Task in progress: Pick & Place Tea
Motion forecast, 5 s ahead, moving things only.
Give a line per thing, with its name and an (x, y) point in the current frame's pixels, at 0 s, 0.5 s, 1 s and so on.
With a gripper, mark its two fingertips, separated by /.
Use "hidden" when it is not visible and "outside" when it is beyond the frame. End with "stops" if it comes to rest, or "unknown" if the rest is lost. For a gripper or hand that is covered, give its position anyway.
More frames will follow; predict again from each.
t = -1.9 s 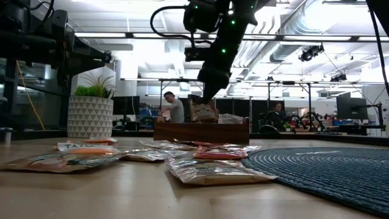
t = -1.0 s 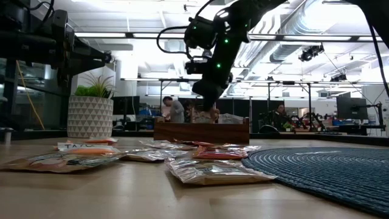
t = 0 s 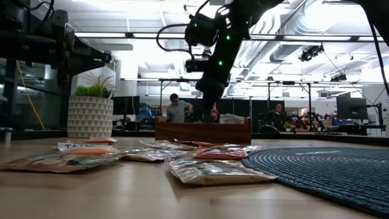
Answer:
beige tea packet: (165, 145) (165, 145) (165, 145) (165, 145) (166, 146) (165, 143) (164, 141) (164, 122) (172, 102) (188, 102) (195, 101)
robot's right gripper: (202, 111)/(205, 108) (188, 98)/(186, 98) (161, 103)/(156, 106) (155, 129)/(147, 130) (162, 144)/(153, 143) (160, 154)/(154, 152) (157, 153)/(157, 153) (142, 113)/(142, 113) (172, 96)/(172, 96) (190, 100)/(190, 100) (192, 101)/(192, 101)

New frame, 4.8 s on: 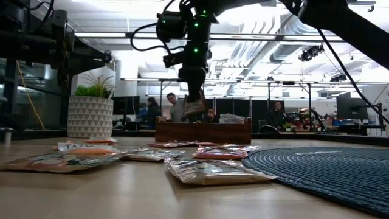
beige tea packet: (194, 103) (195, 97) (197, 89) (202, 88) (206, 106) (207, 117) hidden hidden hidden hidden hidden
robot's right gripper: (192, 101)/(192, 101) (194, 96)/(194, 96) (195, 89)/(195, 89) (199, 90)/(199, 90) (206, 105)/(206, 105) (202, 112)/(202, 112) (201, 115)/(201, 113) (199, 113)/(200, 108) (182, 99)/(187, 103) (179, 126)/(188, 128) (174, 137)/(186, 138)

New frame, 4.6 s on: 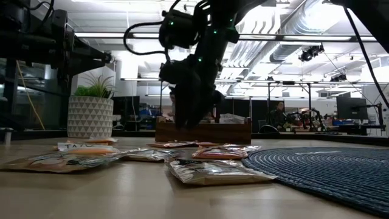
red tea packet: (176, 144) (176, 144) (170, 144) (167, 143) (140, 139) (146, 121) (155, 106) (166, 100) (176, 104) (178, 116) (178, 124)
red tea packet: (198, 144) (198, 144) (194, 142) (190, 142) (177, 144) stops
robot's right gripper: (178, 129)/(188, 131) (174, 140)/(186, 141) (173, 149)/(181, 149) (178, 150)/(178, 150) (156, 127)/(156, 127) (154, 100)/(154, 100) (163, 92)/(163, 92) (172, 84)/(172, 84) (181, 88)/(181, 88) (181, 106)/(181, 106) (181, 109)/(183, 108)

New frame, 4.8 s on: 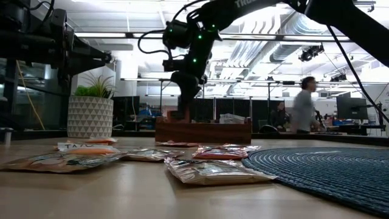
red tea packet: (177, 144) (177, 144) (177, 144) (177, 144) (178, 144) (178, 144) (177, 142) (177, 141) (168, 106) (170, 100) (175, 113)
robot's right gripper: (182, 109)/(182, 109) (176, 96)/(177, 96) (169, 96)/(162, 96) (164, 128)/(155, 126) (166, 139)/(158, 137) (173, 151)/(165, 151) (174, 154)/(171, 154) (168, 145)/(168, 145) (157, 101)/(157, 101) (165, 97)/(165, 97) (173, 109)/(173, 109)

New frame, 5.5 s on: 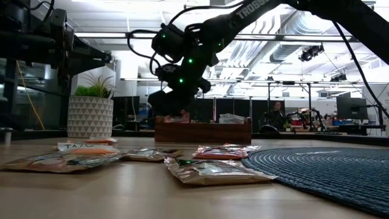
robot's right gripper: (173, 113)/(173, 113) (169, 113)/(169, 113) (167, 115)/(168, 115) (166, 113)/(174, 109) (189, 105)/(197, 105) (215, 116)/(224, 119) (231, 129)/(242, 133) (232, 135)/(242, 138) (235, 151)/(245, 153) (239, 157)/(246, 157) (248, 162)/(248, 162)

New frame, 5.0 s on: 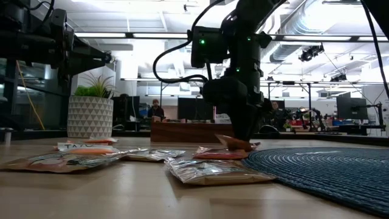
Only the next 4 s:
red tea packet: (237, 143) (213, 120) (193, 100) (175, 106) (171, 113) (170, 119) hidden hidden hidden
robot's right gripper: (248, 162)/(248, 162) (219, 122)/(219, 122) (194, 88)/(194, 88) (175, 99)/(175, 99) (172, 106)/(172, 106) (172, 112)/(172, 112) (170, 115)/(171, 113) (167, 114)/(169, 109) (179, 101)/(182, 102)

